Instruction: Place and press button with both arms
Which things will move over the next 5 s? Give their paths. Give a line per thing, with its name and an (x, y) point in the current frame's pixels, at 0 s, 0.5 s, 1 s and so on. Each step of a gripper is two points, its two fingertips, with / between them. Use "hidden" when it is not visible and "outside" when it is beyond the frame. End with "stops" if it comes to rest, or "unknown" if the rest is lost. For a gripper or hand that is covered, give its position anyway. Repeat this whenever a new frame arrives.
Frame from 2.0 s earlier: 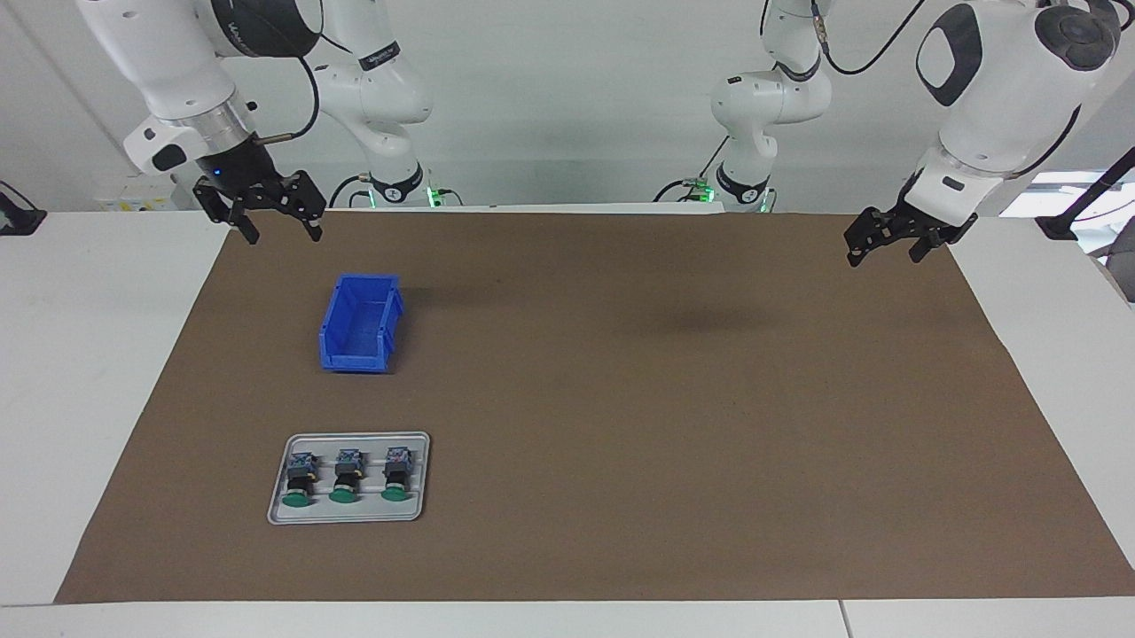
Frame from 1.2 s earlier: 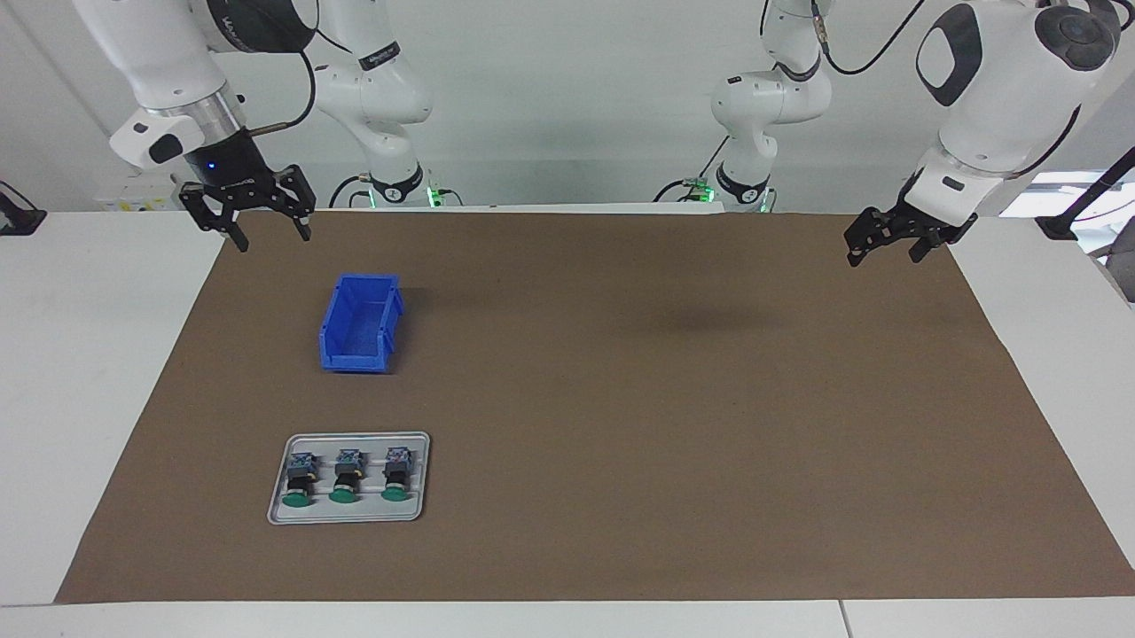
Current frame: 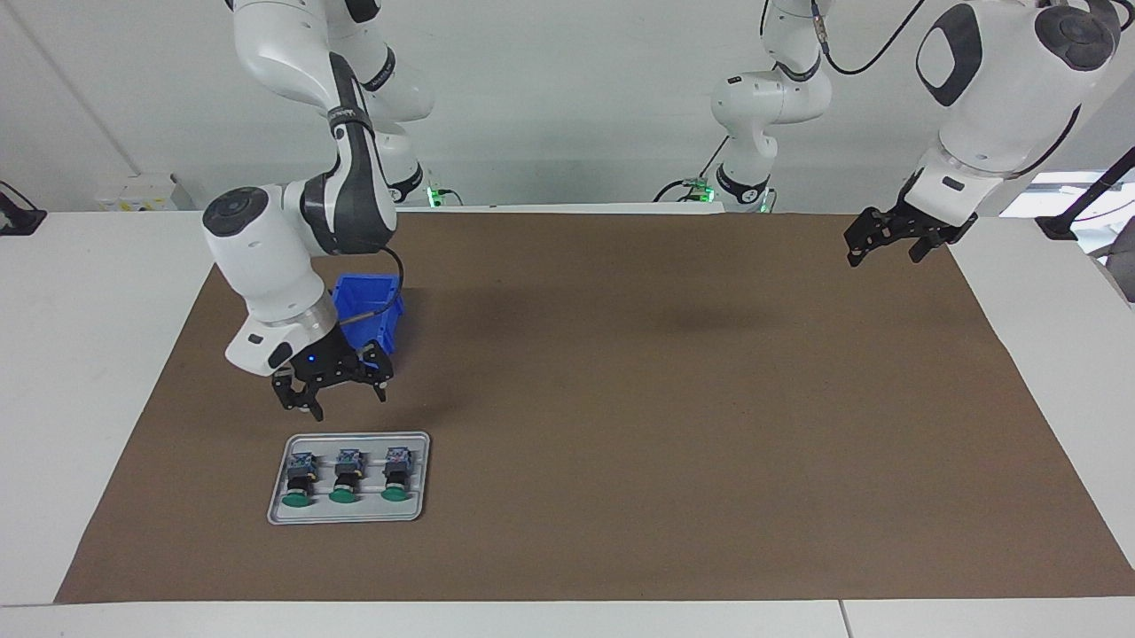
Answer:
green-capped push button: (395, 473) (395, 473) (395, 473) (395, 473) (395, 473) (395, 473) (395, 473) (395, 470) (392, 457) (389, 443) (418, 406)
robot's right gripper: (321, 420)/(379, 403) (328, 456)/(384, 440) (352, 480)/(406, 466) (356, 486)/(408, 473) (362, 497)/(411, 484) (367, 497)/(407, 487) (370, 497)/(406, 488) (376, 497)/(400, 490) (381, 483)/(404, 476) (372, 464)/(395, 465) (388, 416)/(410, 425)

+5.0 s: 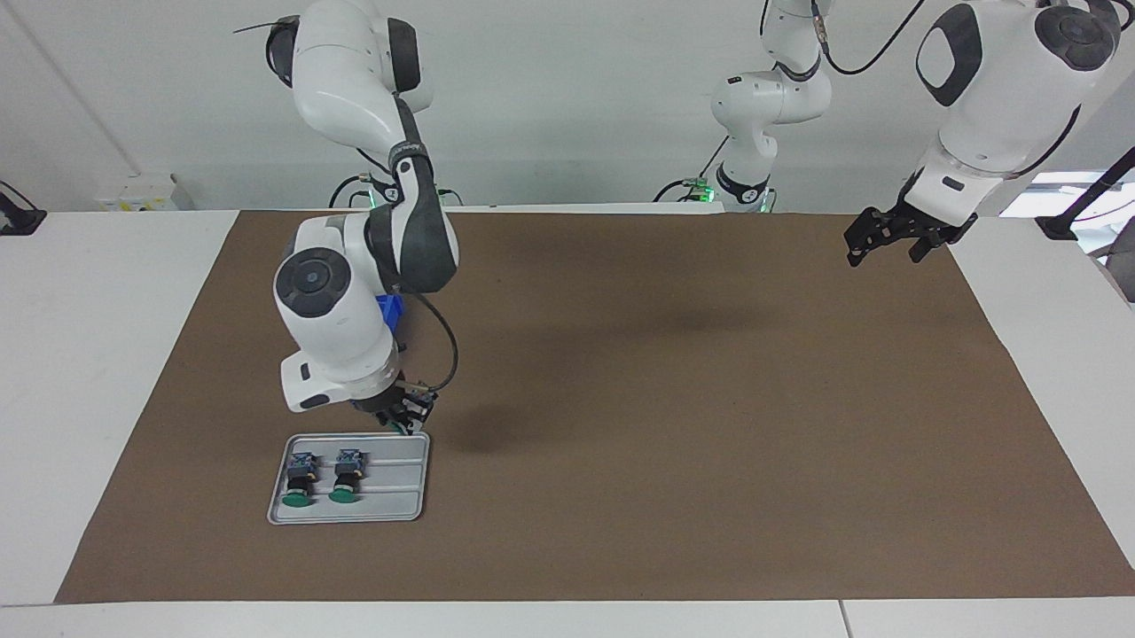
green-capped push button: (413, 411) (471, 347) (535, 339) (557, 358) (579, 357) stops
robot's left gripper: (857, 261)/(915, 256) (857, 261)/(915, 256) (857, 261)/(915, 256) (857, 261)/(915, 256) (857, 261)/(915, 256) (857, 261)/(915, 256) (857, 261)/(915, 256) (857, 261)/(915, 256) (856, 261)/(913, 255) (838, 277)/(871, 247) (744, 328)/(740, 280)
robot's right gripper: (384, 423)/(406, 432) (445, 348)/(462, 364) (504, 334)/(516, 353) (530, 356)/(538, 375) (561, 354)/(569, 371) (562, 343)/(569, 359) (558, 343)/(564, 359) (553, 328)/(567, 362) (523, 324)/(551, 358) (433, 333)/(479, 353) (293, 295)/(351, 303)

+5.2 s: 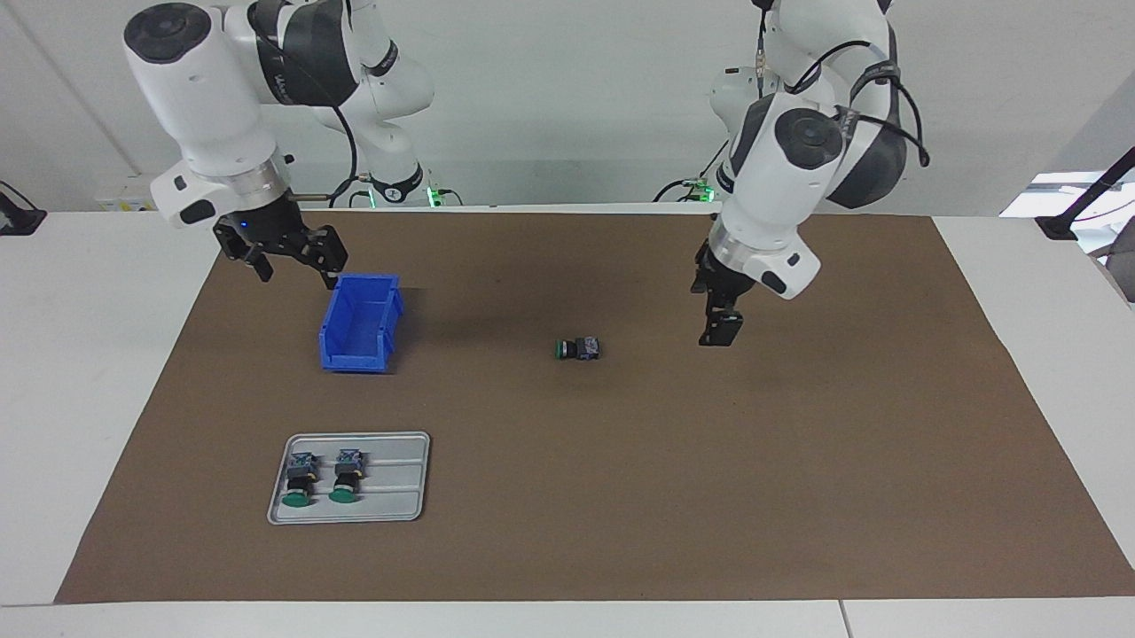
green-capped push button: (576, 349) (576, 349) (576, 349) (576, 349) (576, 349) (576, 349) (576, 349) (576, 349) (603, 346) (616, 345) (617, 341)
robot's left gripper: (708, 343)/(699, 294) (602, 357)/(594, 313) (583, 368)/(573, 328) (572, 357)/(565, 318) (571, 363)/(562, 326) (571, 364)/(563, 330) (569, 364)/(562, 335) (568, 359)/(565, 346) (602, 365)/(595, 351) (602, 355)/(596, 338) (608, 351)/(603, 333)
robot's right gripper: (269, 276)/(329, 284) (240, 240)/(303, 247) stops

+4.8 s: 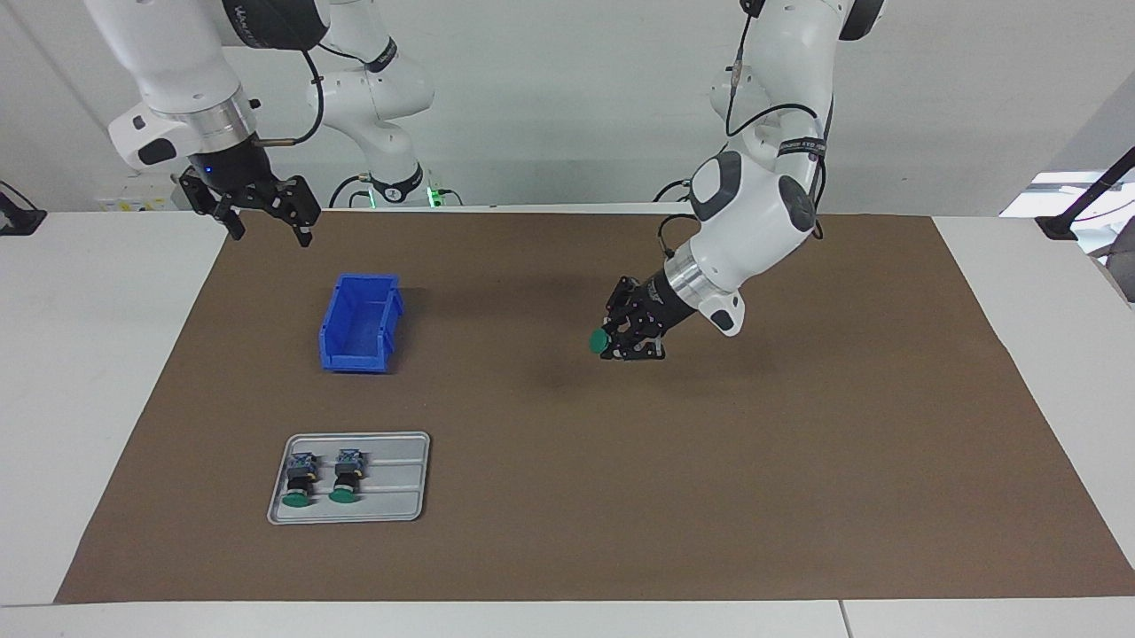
green-capped push button: (615, 346) (618, 337) (606, 342) (595, 348) (583, 353) (573, 358) (569, 358) (573, 354) (574, 353) (580, 348) (585, 344)
robot's left gripper: (607, 357)/(601, 340) (616, 347)/(609, 330) (611, 351)/(608, 335) (591, 363)/(588, 348) (577, 361)/(574, 346) (562, 366)/(559, 351) (564, 367)/(560, 352) (581, 386)/(571, 347) (583, 387)/(572, 347) (591, 390)/(578, 349) (605, 373)/(595, 334)

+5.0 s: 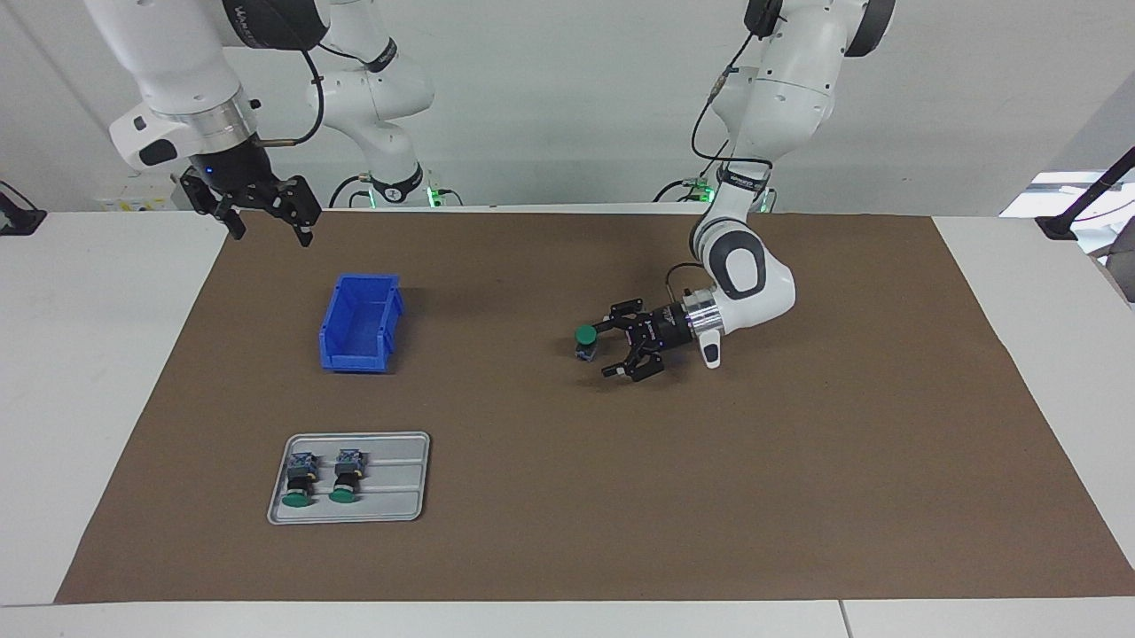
robot's left gripper: (605, 374)/(594, 334) (606, 364)/(598, 327) (636, 357)/(630, 321) (677, 355)/(677, 319) (676, 340)/(688, 307) (645, 309)/(680, 284) (594, 305)/(639, 285) (592, 326)/(598, 324) (588, 323)/(588, 322) stops

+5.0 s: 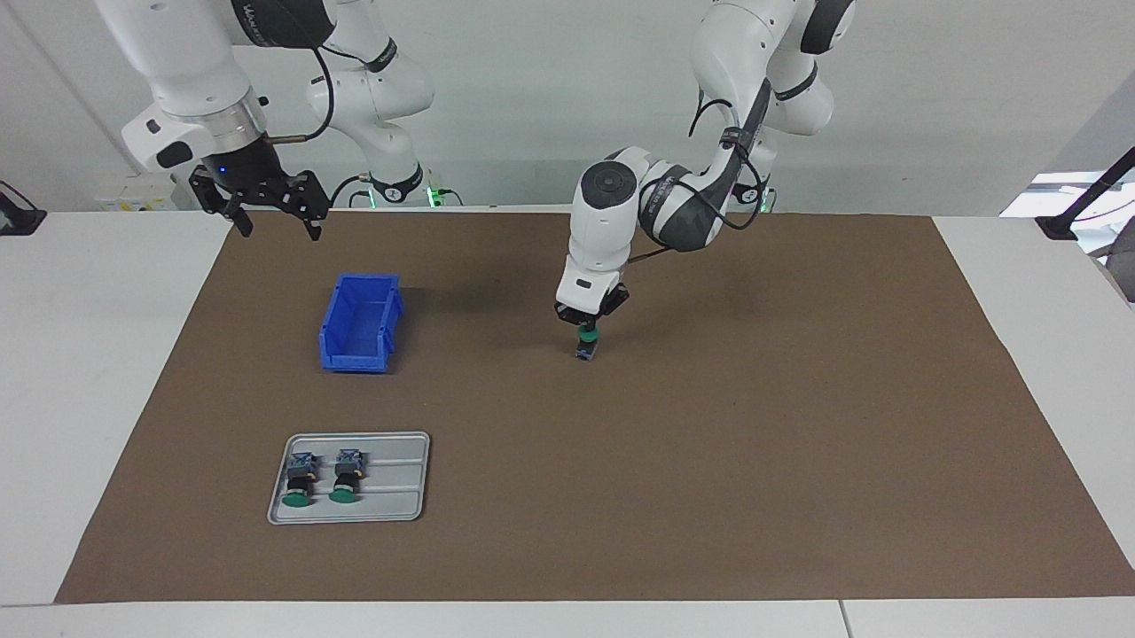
robot's left gripper: (588, 328)/(589, 328) (587, 329)/(588, 329) (587, 330)/(587, 330) (586, 330)/(586, 330) (605, 322)/(608, 321) (673, 314)/(712, 294) (804, 278)/(853, 258) (882, 243)/(936, 232) (872, 239)/(929, 232) stops
robot's right gripper: (250, 232)/(314, 235) (257, 232)/(322, 234) (257, 232)/(322, 233) (269, 235)/(333, 234) (269, 235)/(334, 235) (310, 259)/(372, 257) (430, 284)/(484, 284) (474, 322)/(525, 323) (520, 345)/(569, 343) (555, 331)/(600, 325) (574, 341)/(615, 333)

